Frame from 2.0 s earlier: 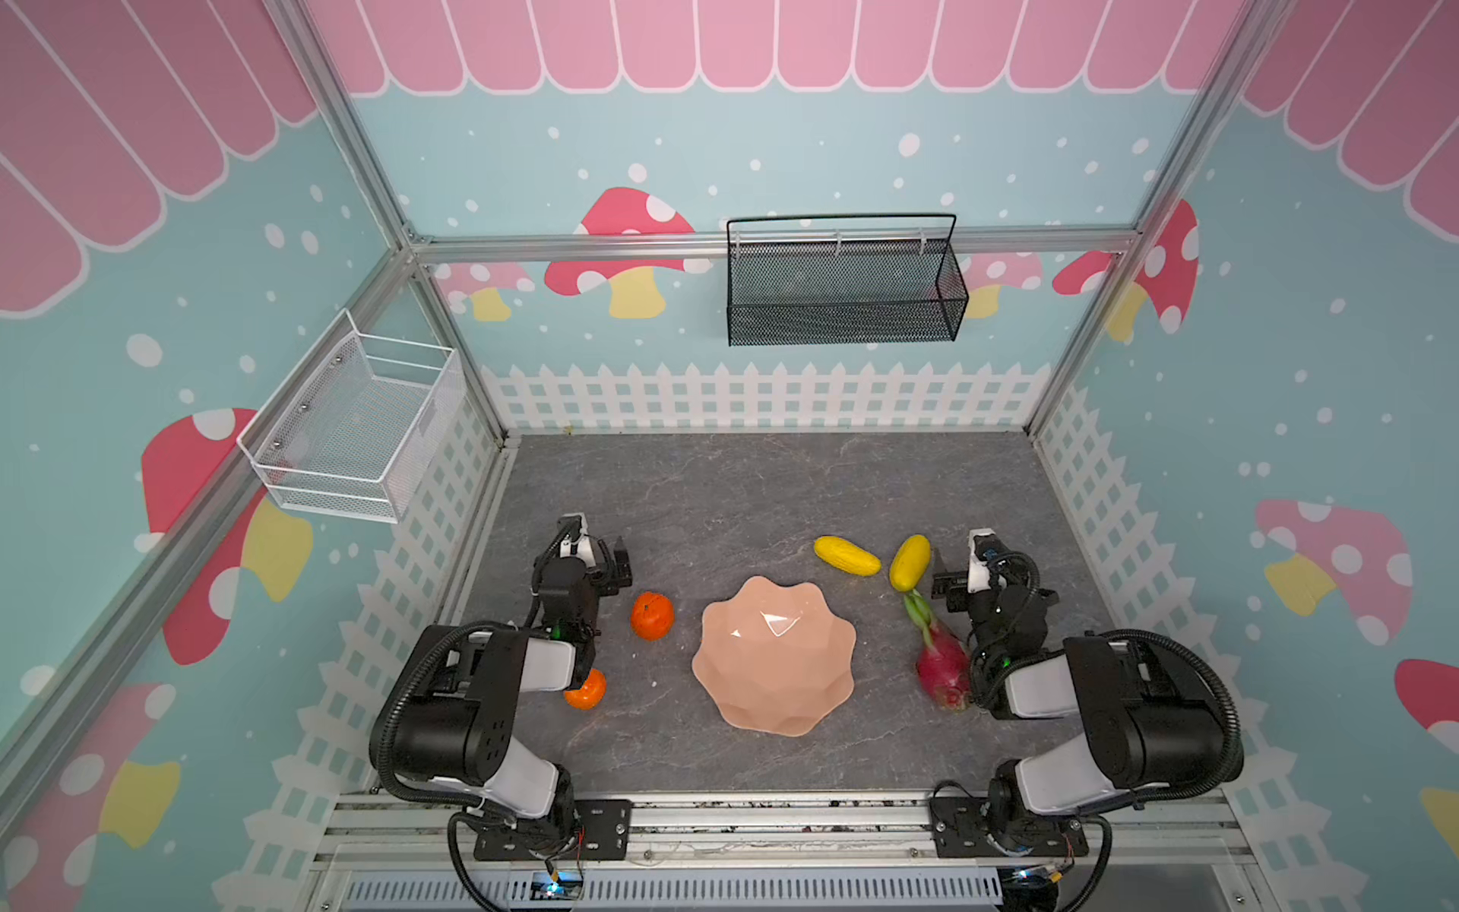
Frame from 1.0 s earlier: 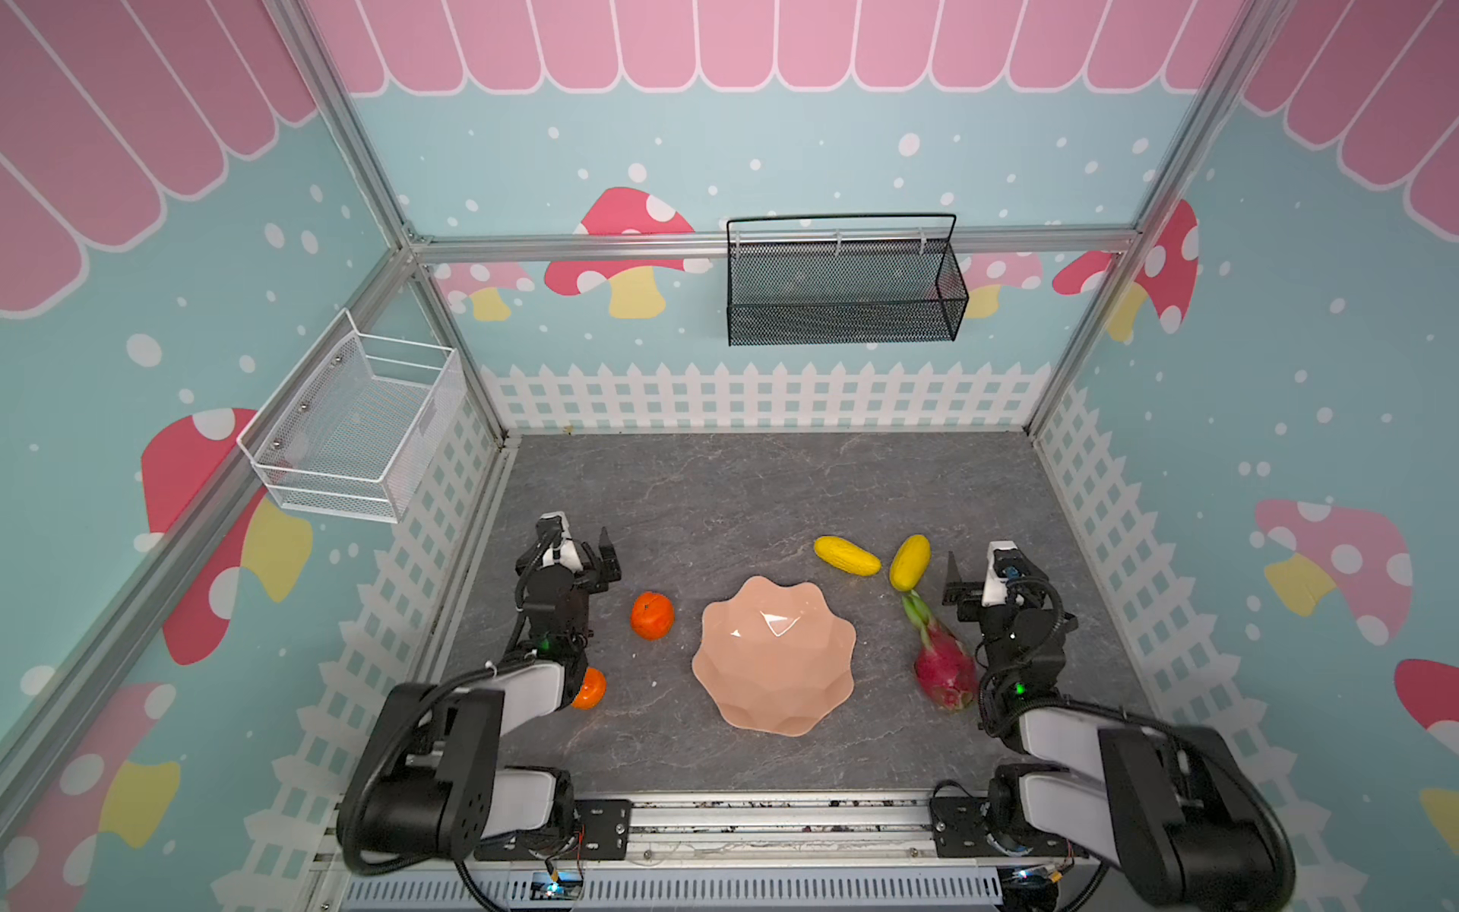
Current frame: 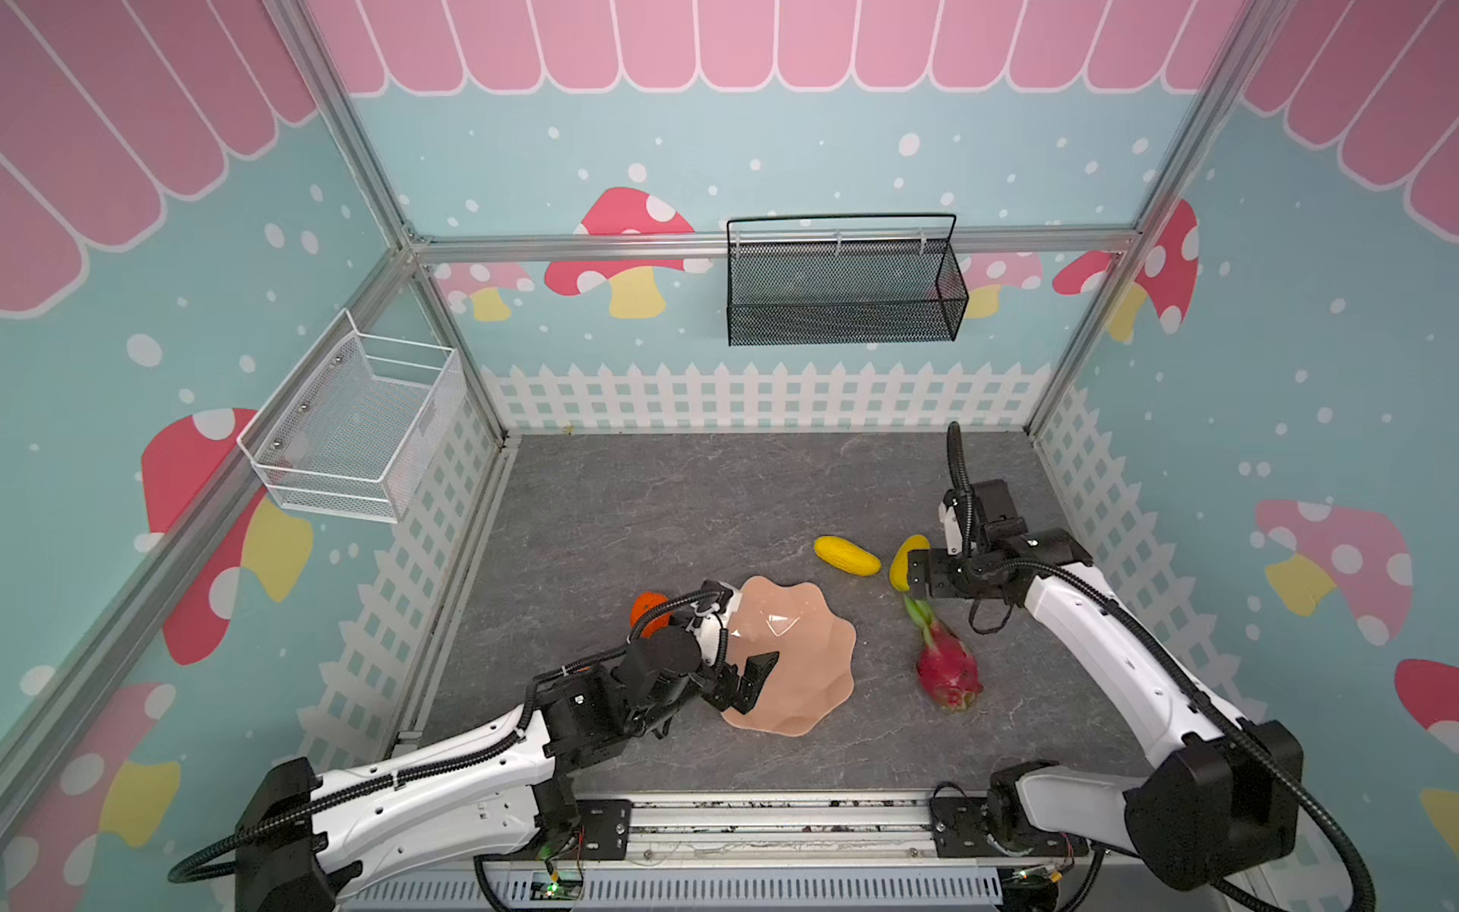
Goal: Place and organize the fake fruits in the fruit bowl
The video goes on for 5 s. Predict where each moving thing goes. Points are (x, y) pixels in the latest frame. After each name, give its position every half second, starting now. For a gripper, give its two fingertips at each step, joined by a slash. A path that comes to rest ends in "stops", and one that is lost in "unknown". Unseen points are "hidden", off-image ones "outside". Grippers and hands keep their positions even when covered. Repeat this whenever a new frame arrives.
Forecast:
pink dragon fruit: (939, 657) (945, 662) (895, 652) (830, 639) (766, 625) (770, 641) stops
yellow mango: (910, 561) (910, 561) (910, 561) (910, 561) (910, 561) (910, 561) (910, 561) (910, 561) (910, 560) (904, 559) (853, 577)
robot's left gripper: (724, 620)/(776, 655) (702, 618)/(753, 655) (692, 621)/(743, 658) (650, 605)/(711, 630) (621, 615)/(685, 629) (643, 627)/(704, 646) (677, 639)/(732, 666) (702, 637)/(753, 667) (721, 628)/(770, 660) stops
robot's right gripper: (911, 577)/(970, 583) (910, 647)/(969, 650) (923, 664)/(964, 664) (859, 613)/(895, 607) (756, 628)/(785, 613) (762, 649)/(789, 633) (756, 649)/(798, 624) (836, 567)/(890, 564) (904, 556)/(955, 570) (908, 560)/(929, 566) (846, 589)/(865, 584)

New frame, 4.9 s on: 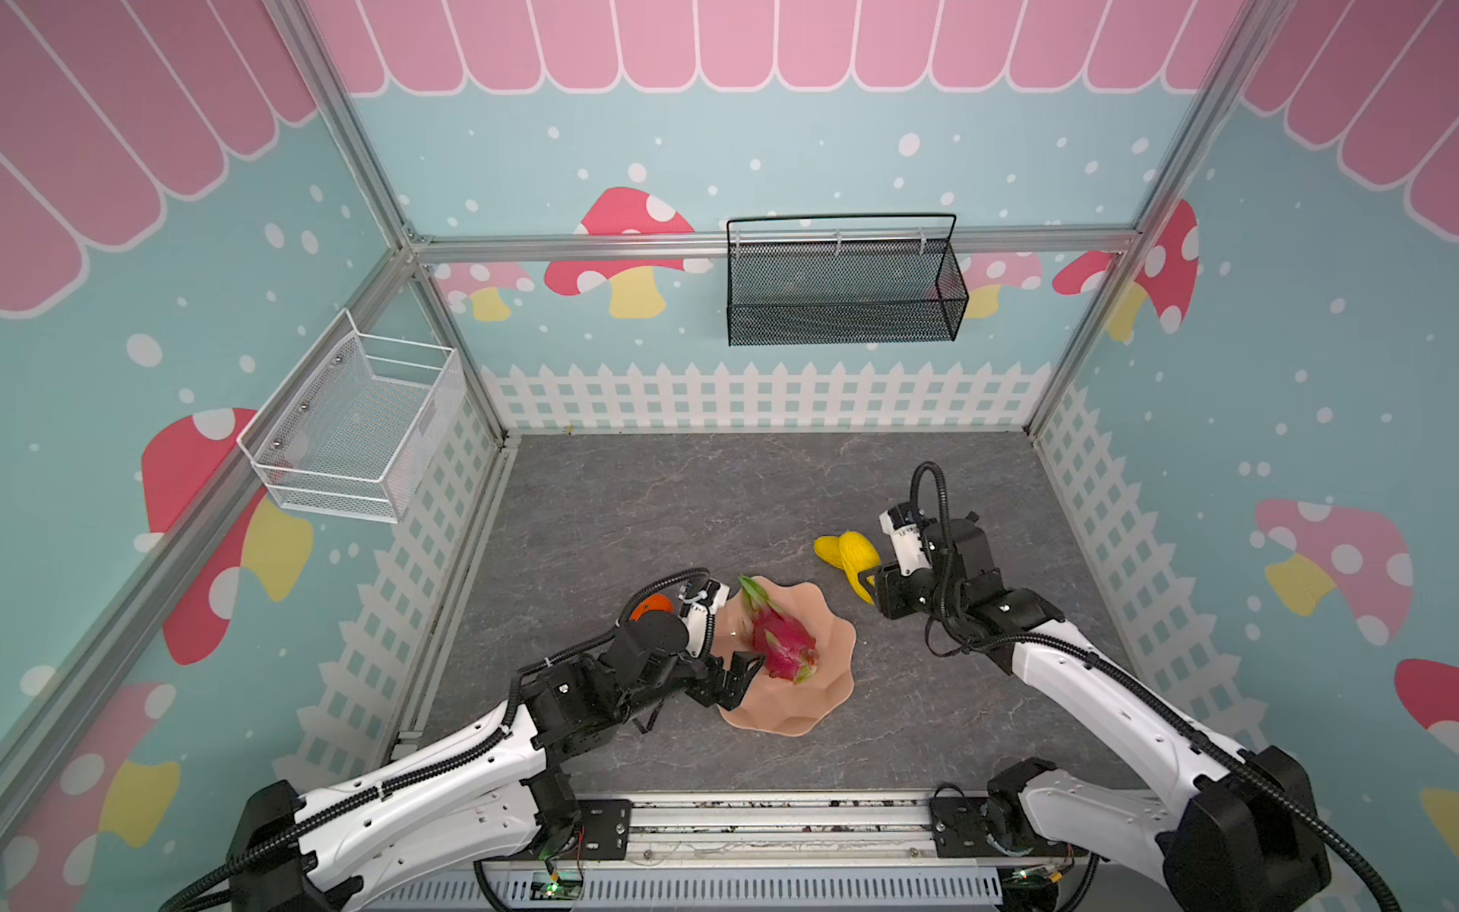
yellow mango: (862, 568) (816, 616) (818, 616) (818, 616) (818, 616) hidden hidden (818, 616) stops
yellow mango: (846, 554) (846, 554) (846, 554) (846, 554) (851, 545) (807, 587) (782, 637) (765, 686) stops
large red-orange fruit: (652, 613) (652, 613) (652, 613) (652, 613) (652, 613) (652, 613) (652, 613) (652, 613) (652, 613) hidden (689, 600)
robot's left gripper: (711, 626)/(762, 657) (704, 621)/(755, 652) (703, 623)/(754, 654) (703, 624)/(754, 656) (705, 625)/(755, 658) (665, 630)/(720, 655) (641, 637)/(698, 659) (632, 634)/(691, 652) (608, 614)/(663, 609) (637, 616)/(685, 614) (647, 595)/(680, 594)
robot's right gripper: (860, 577)/(879, 574) (818, 626)/(836, 617) (809, 602)/(849, 584) (827, 561)/(870, 549) (838, 567)/(862, 559) (798, 598)/(817, 579) (764, 691)/(774, 664) (766, 717)/(778, 682) (749, 695)/(775, 639) (747, 698)/(777, 651) (762, 689)/(797, 645)

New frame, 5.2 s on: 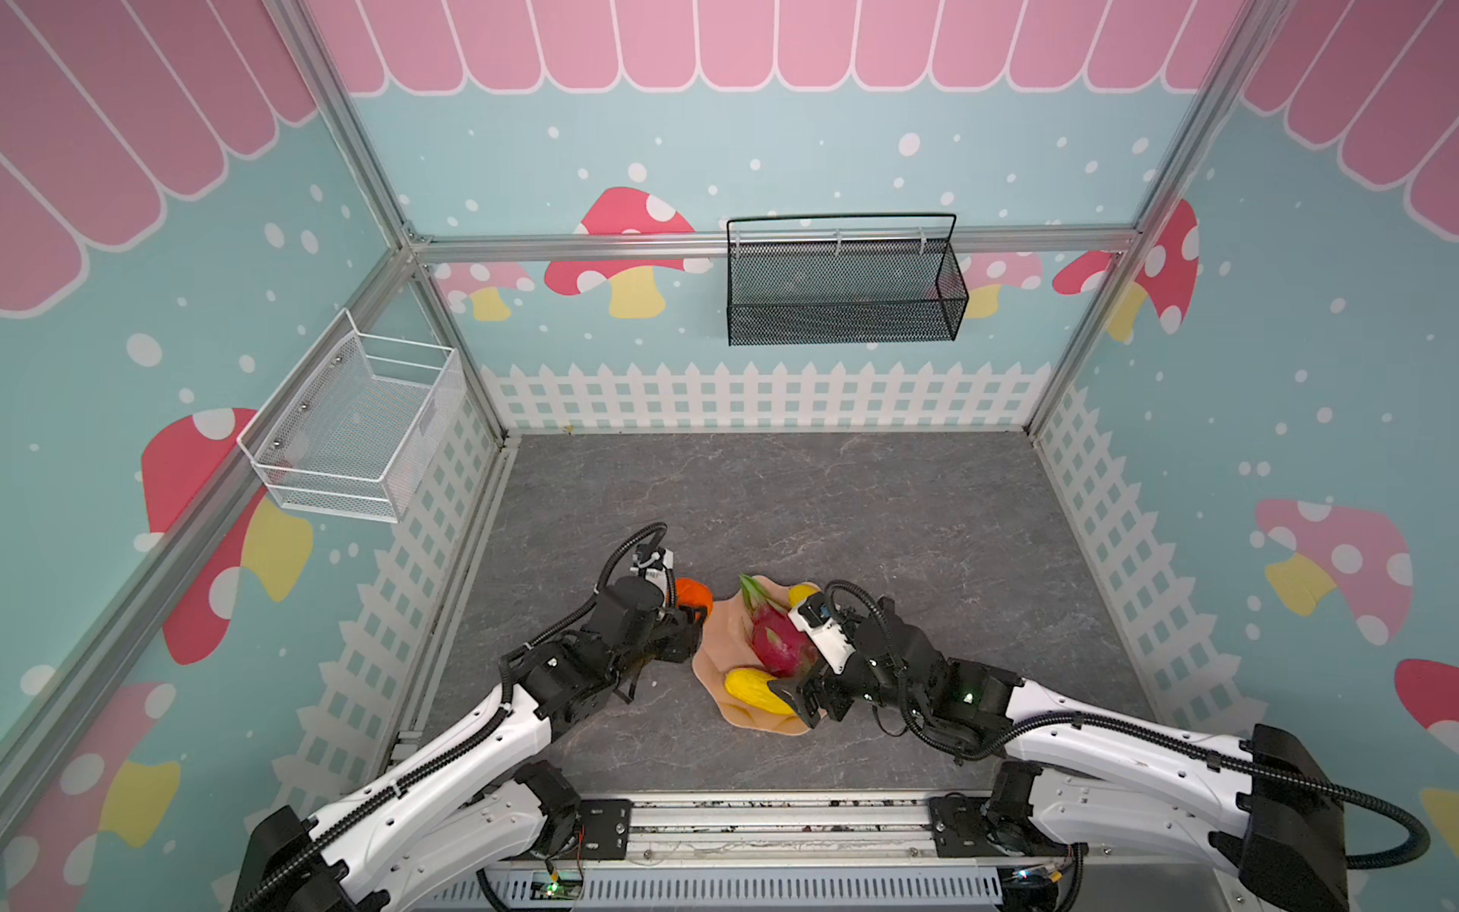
large red-orange fruit: (689, 600) (710, 624) (727, 643) stops
small orange: hidden hidden hidden hidden hidden hidden (711, 625) hidden hidden hidden (825, 684)
robot's left gripper: (670, 607)/(702, 611) (705, 640)/(738, 652) (700, 622)/(744, 638) (549, 659)/(602, 628) (559, 695)/(604, 661) (576, 681)/(599, 662) (697, 616)/(725, 613) (804, 658)/(831, 669) (815, 675)/(844, 687) (809, 672)/(850, 690) (764, 621)/(825, 644)
robot's right gripper: (770, 683)/(808, 644) (774, 680)/(812, 644) (774, 683)/(812, 647) (719, 717)/(748, 666) (724, 724)/(751, 670) (745, 707)/(776, 658) (824, 657)/(866, 642) (836, 696)/(869, 682) (843, 714)/(873, 700) stops

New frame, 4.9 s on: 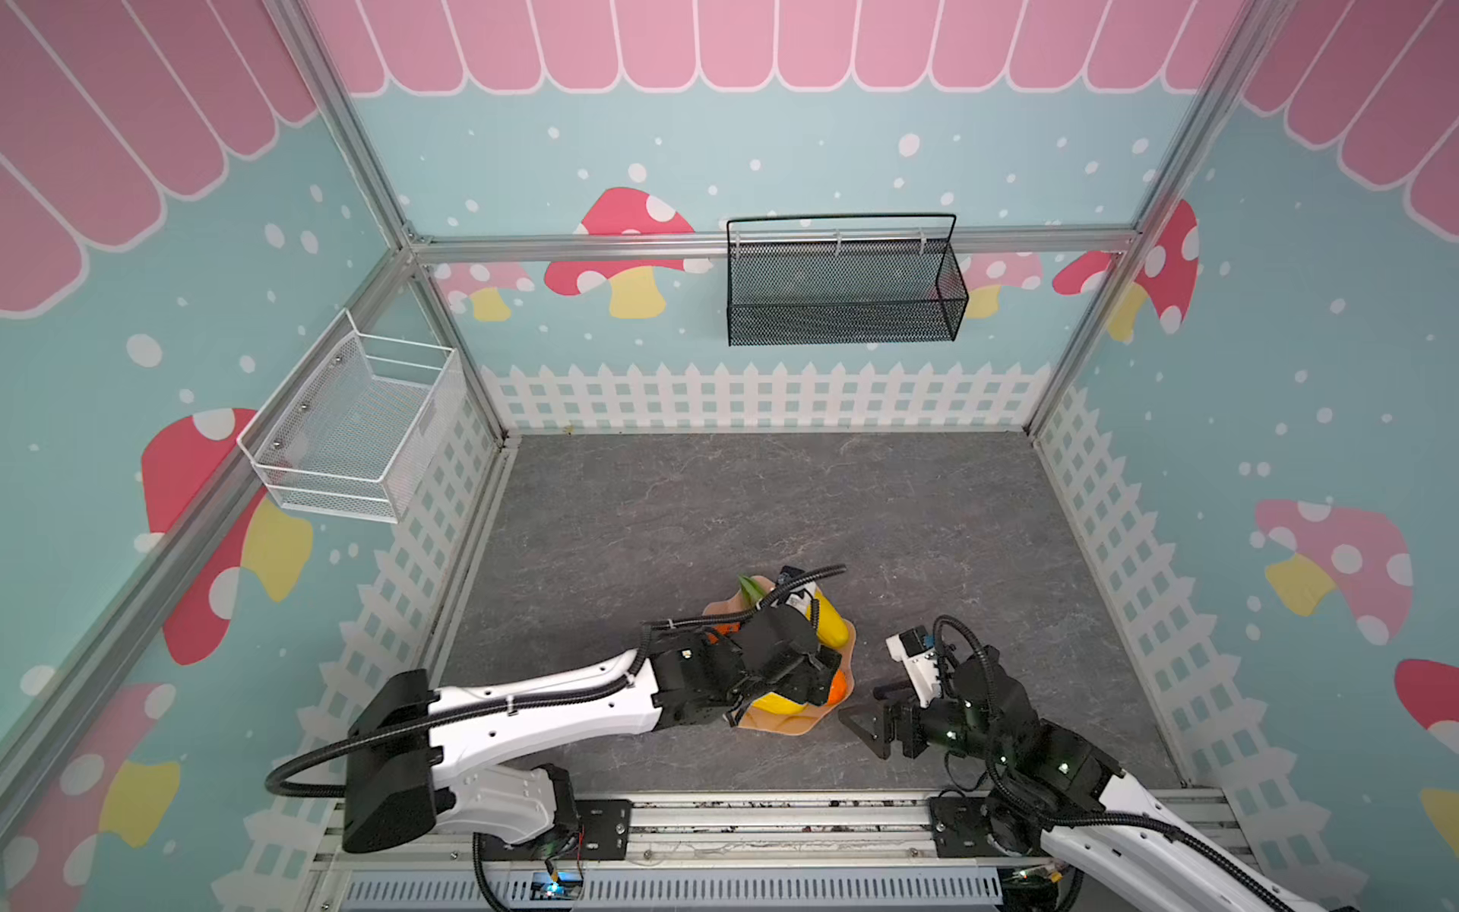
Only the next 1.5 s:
robot's left gripper: (784, 636)/(838, 659) (590, 567)/(657, 564) (523, 583)/(581, 563) (542, 556)/(597, 541)
robot's right gripper: (841, 712)/(873, 701) (841, 562)/(880, 562) (965, 576)/(1018, 594) (949, 562)/(1004, 566)

